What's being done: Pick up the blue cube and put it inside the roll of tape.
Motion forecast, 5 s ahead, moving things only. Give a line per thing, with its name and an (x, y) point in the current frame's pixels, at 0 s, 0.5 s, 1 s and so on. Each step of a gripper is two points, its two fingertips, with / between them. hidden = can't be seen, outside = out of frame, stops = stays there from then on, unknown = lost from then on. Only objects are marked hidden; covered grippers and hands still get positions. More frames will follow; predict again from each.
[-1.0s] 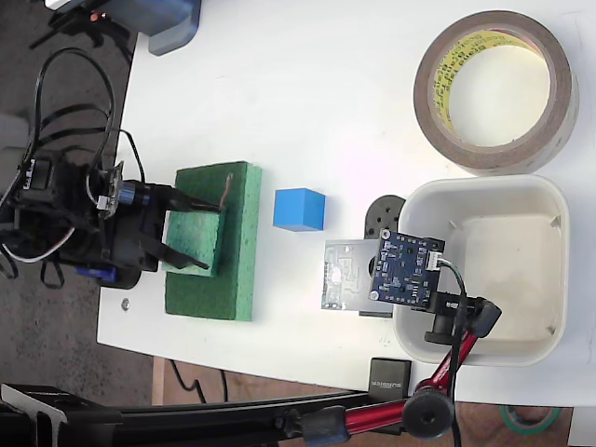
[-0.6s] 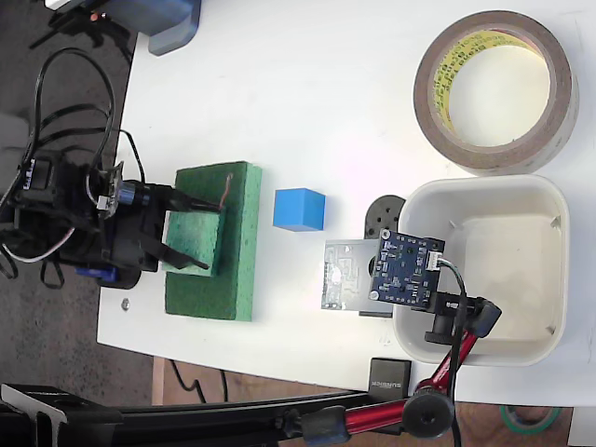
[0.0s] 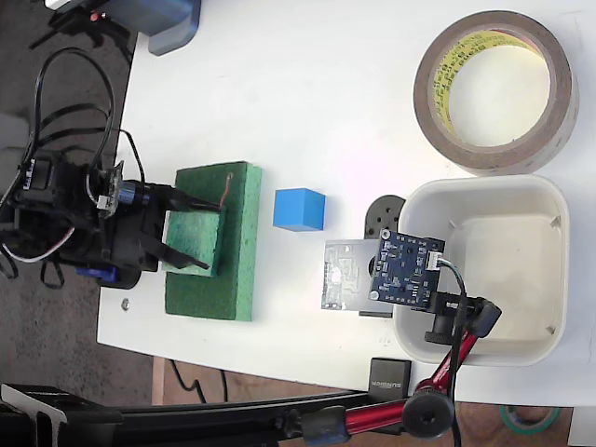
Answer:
blue cube: (299, 210) (299, 210) (299, 210) (299, 210) (299, 210) (299, 210) (299, 210) (299, 210) (303, 203) (333, 158) (363, 113)
black gripper: (220, 210)/(209, 267) (220, 210)/(209, 267) (220, 209)/(209, 266) (219, 209)/(209, 267) (230, 201)/(219, 261) (263, 169)/(251, 233) (285, 169)/(275, 230) (302, 175)/(291, 236) (313, 177)/(304, 236) (340, 130)/(338, 187) (367, 83)/(372, 138)

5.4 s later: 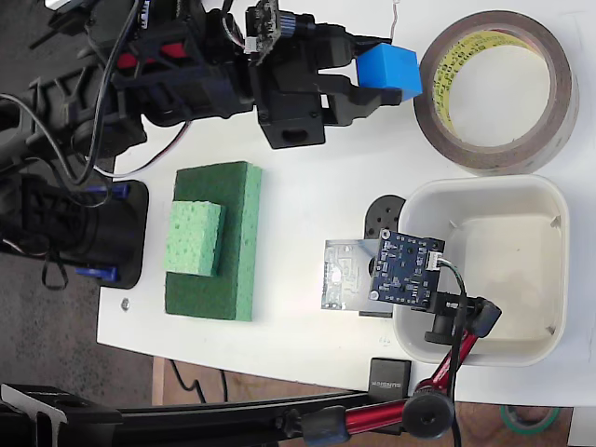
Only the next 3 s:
blue cube: (388, 74) (441, 78) (498, 67) (511, 65) stops
black gripper: (391, 42)/(401, 96) (438, 44)/(451, 100) (458, 43)/(470, 107) (326, 107)/(325, 173) (216, 172)/(206, 237) (213, 198)/(204, 258) (219, 207)/(208, 265)

